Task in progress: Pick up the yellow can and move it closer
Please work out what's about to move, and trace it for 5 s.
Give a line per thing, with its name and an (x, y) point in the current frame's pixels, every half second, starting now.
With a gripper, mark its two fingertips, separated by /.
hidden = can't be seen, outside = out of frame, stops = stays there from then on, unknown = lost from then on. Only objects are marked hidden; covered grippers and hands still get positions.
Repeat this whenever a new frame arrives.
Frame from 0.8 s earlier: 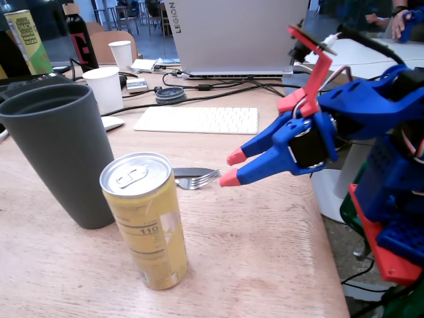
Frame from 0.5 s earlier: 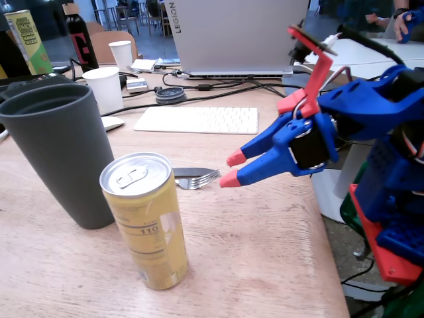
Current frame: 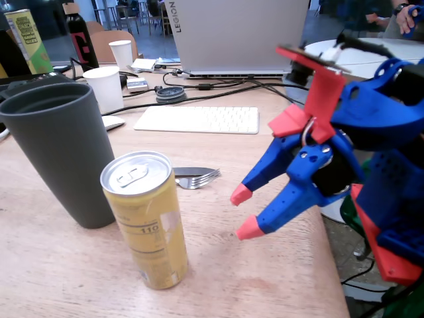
yellow can: (146, 217) (146, 217) (145, 215) (144, 214) (144, 222) (142, 229) (137, 233) (153, 227) (167, 160) (208, 119) (228, 125)
blue gripper with red tips: (232, 202)/(237, 236) (194, 200)/(192, 233) (188, 194)/(187, 231) (185, 193)/(207, 265) (162, 201)/(187, 294) (136, 210)/(156, 313) (121, 213)/(126, 302) (137, 205)/(141, 287) (151, 149)/(147, 209) (193, 117)/(187, 161) (213, 125)/(208, 160)

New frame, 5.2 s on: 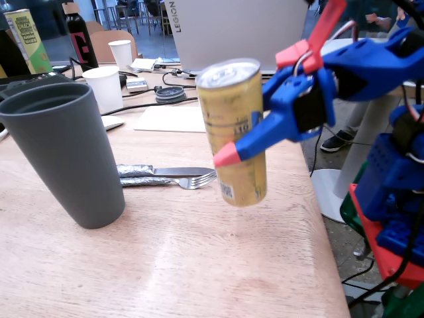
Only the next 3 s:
yellow can: (234, 131) (246, 176) stops
blue gripper with red tips: (218, 131)/(214, 163) (229, 166)/(227, 198) stops

